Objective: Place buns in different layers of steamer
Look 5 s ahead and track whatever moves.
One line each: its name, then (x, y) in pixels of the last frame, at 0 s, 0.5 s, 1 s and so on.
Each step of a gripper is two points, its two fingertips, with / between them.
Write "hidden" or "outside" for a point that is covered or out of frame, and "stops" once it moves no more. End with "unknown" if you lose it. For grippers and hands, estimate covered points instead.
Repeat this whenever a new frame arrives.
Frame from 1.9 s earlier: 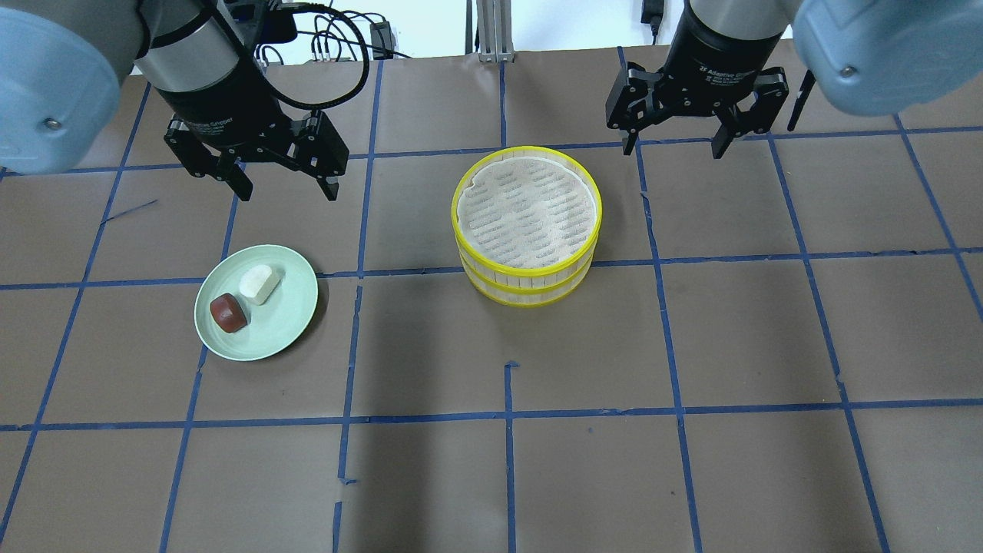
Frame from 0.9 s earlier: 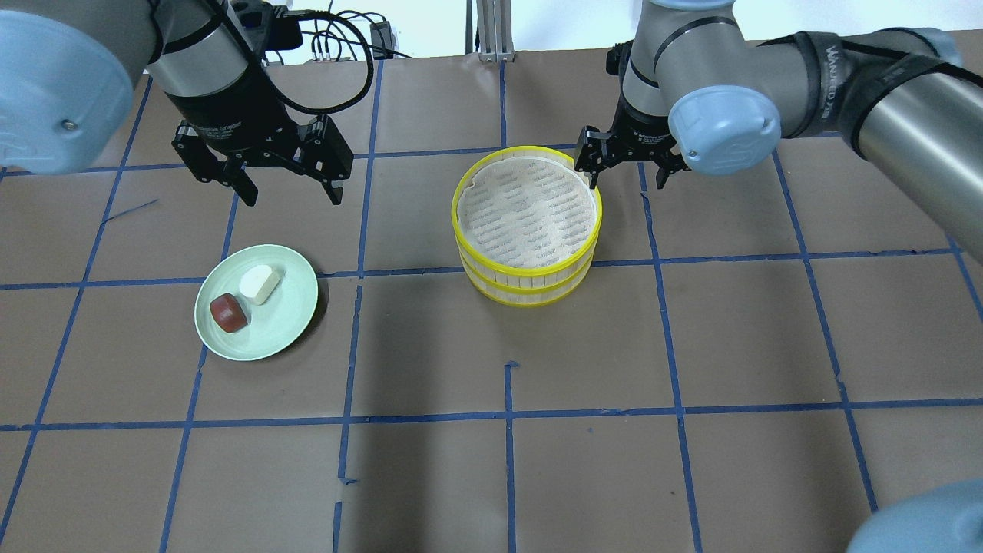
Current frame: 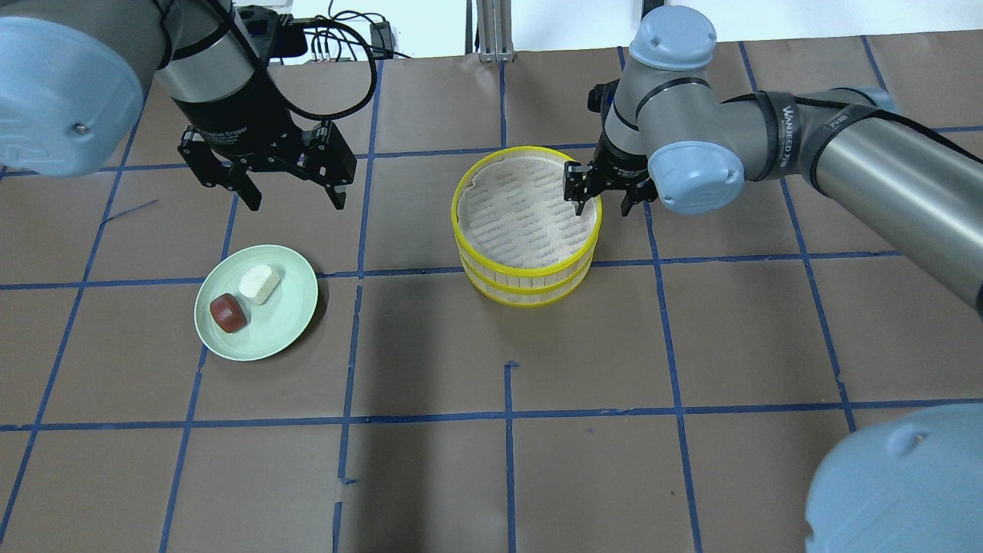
yellow-rimmed steamer layer with white liner: (527, 217) (540, 210) (553, 204) (578, 195) (629, 191) (667, 198) (666, 197) (664, 197) (669, 195) (674, 193) (682, 191)
white bun: (260, 283) (260, 283) (260, 283) (260, 283) (260, 283) (260, 283) (260, 283) (258, 286) (313, 259) (370, 232) (427, 212)
robot's left gripper: (262, 205)/(339, 203) (262, 204)/(339, 202) (259, 200)/(336, 199) (214, 191)/(284, 188) (220, 221)/(275, 224) (238, 247)/(284, 258) (246, 277)/(289, 290) (247, 288)/(278, 298) (259, 277)/(264, 278) (317, 232)/(321, 232) (444, 211)/(449, 209)
robot's right gripper: (581, 209)/(623, 210) (598, 211)/(604, 211) (613, 204)/(618, 204) (651, 178)/(657, 177) (727, 173)/(734, 173) (761, 184)/(768, 183) (758, 182)/(766, 182) (755, 181)/(763, 181) (756, 175)/(763, 175) (762, 173)/(770, 173) (777, 176)/(784, 176)

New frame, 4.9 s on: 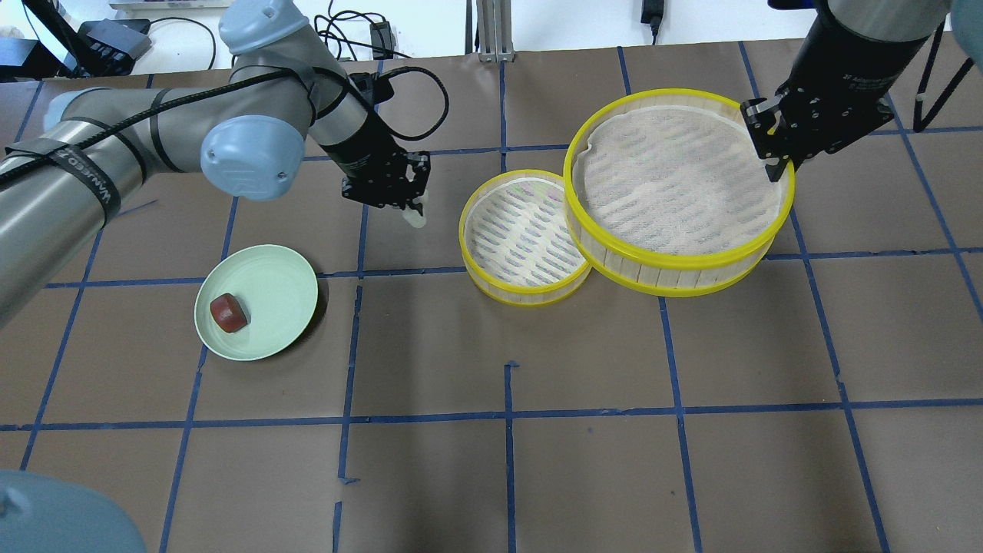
yellow-rimmed steamer layer with white liner: (677, 192) (695, 190) (708, 189) (710, 188) (713, 187) (669, 185) (622, 182) (582, 185) (567, 201) stops
white bun: (412, 212) (469, 212) (505, 215) (504, 222) (502, 230) (502, 231) (502, 233) (502, 233) hidden hidden hidden
robot's left gripper: (413, 215)/(417, 213) (501, 212)/(505, 210) (501, 222)/(526, 208) (501, 225)/(535, 209) (499, 227)/(537, 209) (437, 201)/(490, 183) (287, 226)/(341, 217) (211, 266)/(261, 262) (208, 292)/(256, 291) (213, 309)/(259, 309) (232, 312)/(249, 312)
robot's right gripper: (771, 175)/(778, 175) (789, 176)/(796, 175) (805, 174)/(813, 174) (806, 174)/(814, 174) (807, 173)/(815, 173) (787, 172)/(795, 172) (702, 166)/(709, 167) (649, 189)/(655, 189) (642, 198)/(648, 198) stops

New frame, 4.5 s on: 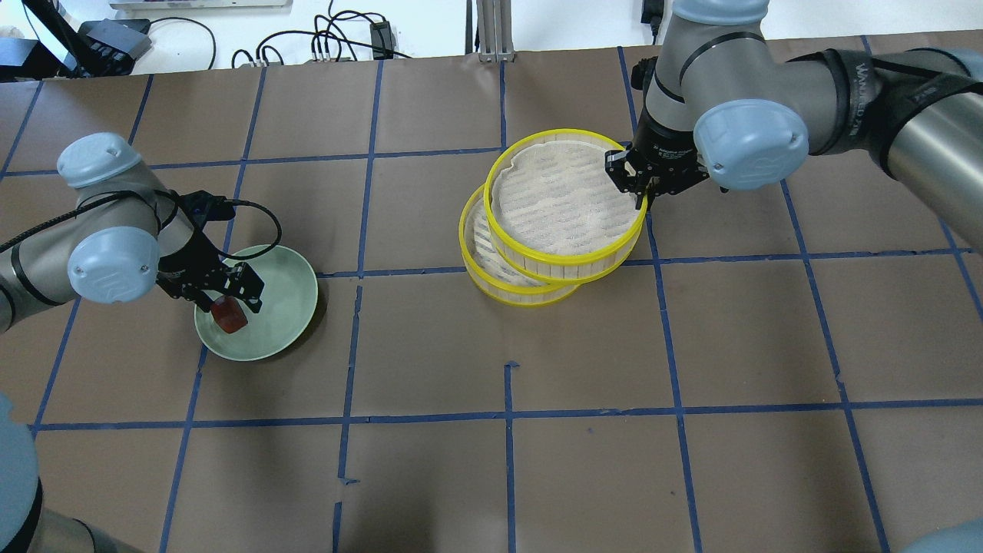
yellow-rimmed steamer layer with white liner: (565, 206) (565, 206) (554, 206) (541, 205) (528, 206) (528, 212) stops
reddish-brown bun: (229, 312) (235, 315) (242, 280) (258, 250) (286, 240) (286, 237) (286, 237) (289, 226) (345, 209) (460, 196) (512, 203)
robot's left gripper: (213, 308)/(258, 309) (230, 313)/(251, 313) (236, 278)/(241, 278) (264, 244)/(269, 243) (288, 237)/(293, 236) (287, 232)/(292, 231) (287, 232)/(292, 231) (286, 228)/(291, 227) (320, 202)/(325, 200) (460, 192)/(466, 190) (522, 204)/(528, 201)
robot's right gripper: (639, 203)/(645, 204) (638, 204)/(644, 204) (636, 205)/(641, 205) (609, 206)/(614, 207) (600, 208)/(605, 209) (599, 217)/(604, 218) (596, 220)/(602, 221) (595, 213)/(610, 215) (667, 157)/(725, 161) (714, 150)/(795, 155) (716, 149)/(798, 153)

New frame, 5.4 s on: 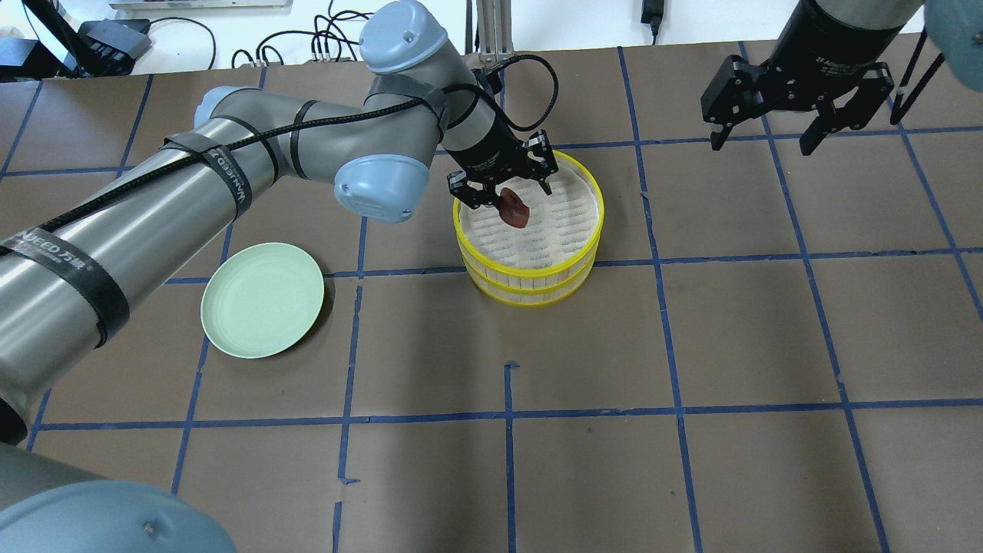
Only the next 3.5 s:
robot's left gripper: (509, 207)/(544, 191) (488, 199)/(543, 175) (482, 198)/(538, 174) (373, 172)/(433, 146) (243, 183)/(316, 168) (228, 181)/(303, 175) (253, 184)/(327, 184) (255, 177)/(329, 177)

